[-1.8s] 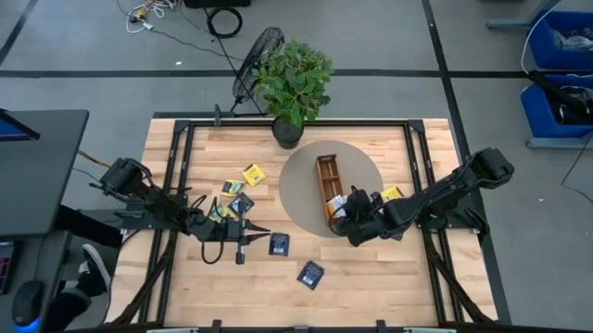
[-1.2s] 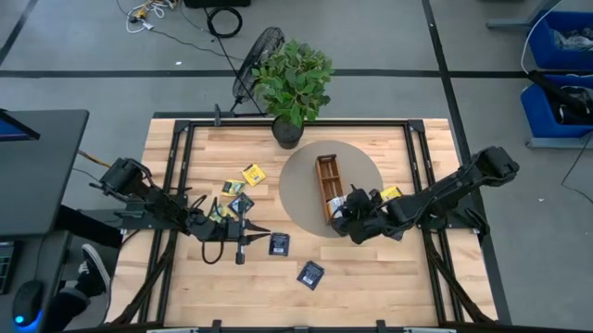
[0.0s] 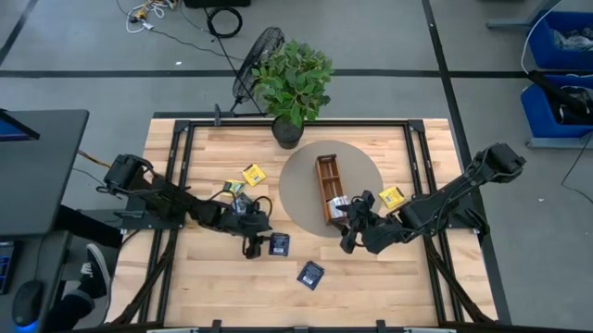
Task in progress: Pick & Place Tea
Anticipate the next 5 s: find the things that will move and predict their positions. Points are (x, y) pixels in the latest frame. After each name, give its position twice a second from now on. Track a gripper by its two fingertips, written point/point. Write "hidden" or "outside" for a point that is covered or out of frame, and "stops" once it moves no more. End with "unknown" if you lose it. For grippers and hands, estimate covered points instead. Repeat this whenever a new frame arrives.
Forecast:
dark blue tea bag: (279, 244) (280, 244) (281, 244) (285, 242) (297, 237) (299, 235) (300, 235) (300, 234) (303, 225) (330, 192) (339, 181)
robot's left gripper: (272, 230)/(272, 239) (273, 235)/(273, 244) (274, 233)/(274, 235) (280, 234)/(280, 234) (290, 233)/(290, 233) (293, 232)/(293, 233) (292, 233)/(292, 233) (292, 233)/(292, 233) (293, 229)/(292, 233) stops
robot's right gripper: (330, 221)/(336, 208) (330, 221)/(336, 208) (330, 221)/(337, 208) (329, 221)/(336, 208) (321, 228)/(325, 216) (314, 234)/(316, 220) (303, 239)/(304, 226) (304, 234)/(304, 231) (308, 228)/(308, 228) (336, 186)/(336, 186) (344, 179)/(344, 179)

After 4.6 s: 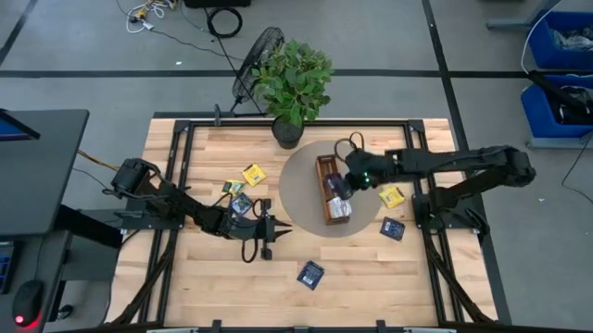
robot's left gripper: (292, 226)/(292, 230) (291, 226)/(291, 230) (291, 226)/(291, 230) (291, 226)/(291, 230) (291, 226)/(291, 230) (291, 226)/(291, 230) (293, 231)/(292, 238) (295, 230)/(293, 241) (304, 246)/(300, 256) (308, 260)/(303, 270) (311, 259)/(306, 269)
robot's right gripper: (341, 183)/(341, 183) (344, 179)/(344, 179) (345, 182)/(345, 182) (345, 181)/(346, 181) (337, 185)/(342, 183) (343, 176)/(349, 171) (334, 200)/(338, 193) (342, 223)/(342, 218) (351, 226)/(350, 222) stops

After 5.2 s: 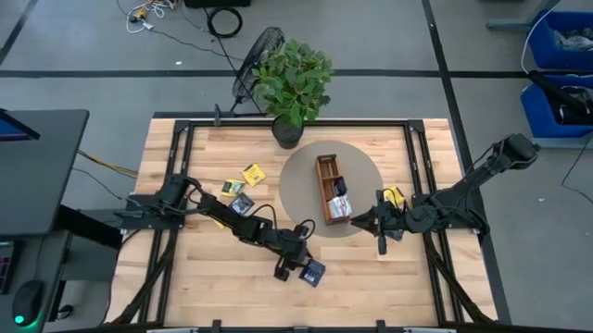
dark blue tea bag: (312, 273) (314, 266) (314, 266) (314, 266) (314, 266) (313, 266) (311, 264) (317, 253) (321, 246) (322, 243) (324, 240)
robot's left gripper: (311, 258)/(307, 267) (310, 260)/(309, 261) (313, 261)/(309, 269) (317, 253)/(310, 266) (316, 251)/(311, 262) (311, 258)/(309, 261) (311, 257)/(310, 257) (316, 246)/(316, 246) (318, 238)/(318, 238) (318, 235)/(318, 235) (321, 233)/(321, 233)
robot's right gripper: (351, 224)/(351, 220) (351, 223)/(351, 220) (351, 223)/(351, 220) (351, 220)/(351, 216) (351, 220)/(351, 216) (351, 220)/(351, 216) (350, 222)/(350, 219) (342, 235)/(342, 229) (327, 238)/(331, 227) stops

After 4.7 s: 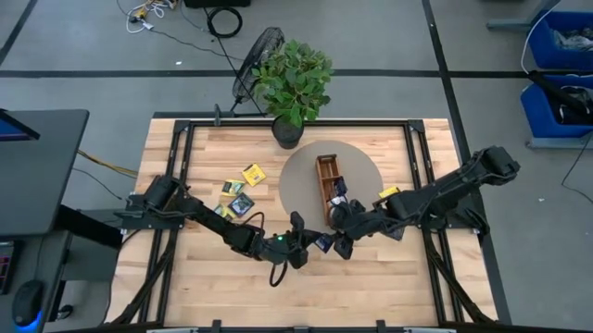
dark blue tea bag: (323, 241) (325, 239) (328, 225) (332, 204) (335, 187) (334, 189) hidden hidden hidden (337, 188) (337, 188)
robot's left gripper: (321, 234)/(321, 234) (321, 232)/(321, 234) (313, 265)/(312, 269) (286, 248)/(286, 251) (280, 236)/(280, 239) (280, 235)/(280, 237) (280, 235)/(280, 237) (280, 235)/(280, 237) (281, 233)/(280, 236) (282, 227)/(282, 229) (274, 224)/(273, 227)
robot's right gripper: (328, 237)/(332, 228) (330, 233)/(330, 232) (333, 225)/(333, 225) (341, 193)/(341, 193) (341, 180)/(341, 180) (342, 181)/(342, 181) (342, 184)/(342, 184) (342, 186)/(345, 185) (338, 192)/(345, 186) (344, 215)/(347, 210) (357, 222)/(358, 220)

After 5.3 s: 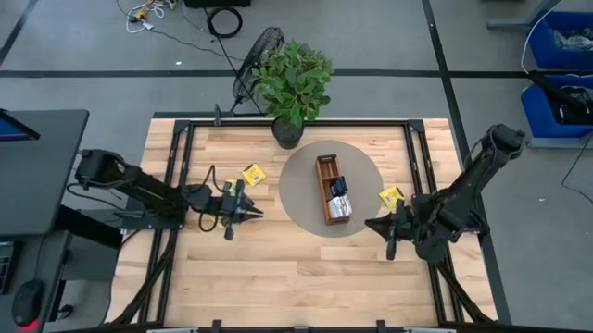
dark blue tea bag: (393, 228) (393, 228) (393, 228) (393, 228) (392, 228) (394, 230) (386, 231) (362, 233) (338, 224) (320, 214) (312, 206)
robot's left gripper: (264, 214)/(263, 217) (263, 215)/(262, 218) (263, 215)/(262, 218) (263, 215)/(262, 218) (263, 215)/(262, 218) (263, 216)/(262, 219) (263, 216)/(263, 219) (267, 215)/(266, 218) (279, 222)/(278, 227) (290, 214)/(288, 225) (297, 204)/(297, 215)
robot's right gripper: (365, 223)/(365, 221) (375, 230)/(376, 229) (388, 242)/(395, 241) (395, 239)/(408, 238) (394, 236)/(407, 235) (401, 234)/(403, 233) (391, 231)/(391, 231) (372, 233)/(372, 233) (345, 219)/(345, 219) (327, 208)/(327, 208) (320, 199)/(320, 199)

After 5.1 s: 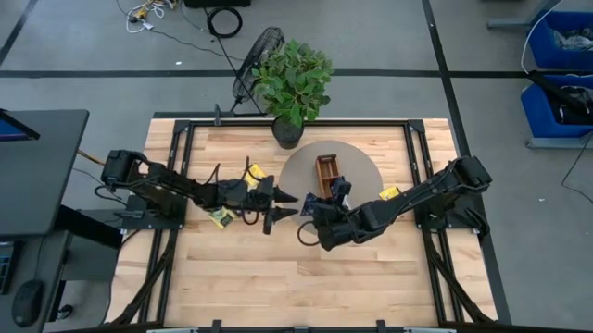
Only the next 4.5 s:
dark blue tea bag: (310, 204) (307, 202) (304, 205) (301, 215) (300, 223) (299, 229) (298, 231) (308, 226) (318, 220) (324, 199)
robot's left gripper: (298, 202)/(298, 212) (299, 202)/(300, 213) (299, 207)/(299, 208) (294, 215)/(294, 215) (292, 236)/(292, 236) (292, 231)/(291, 232) (292, 234)/(292, 234) (293, 234)/(292, 234) (292, 231)/(291, 235) (286, 218)/(286, 223)
robot's right gripper: (318, 198)/(318, 198) (314, 194)/(314, 194) (312, 201)/(312, 201) (319, 219)/(320, 211) (307, 231)/(309, 219) (310, 240)/(310, 229) (307, 230)/(308, 219) (307, 230)/(307, 228) (314, 224)/(314, 224) (331, 199)/(331, 199)

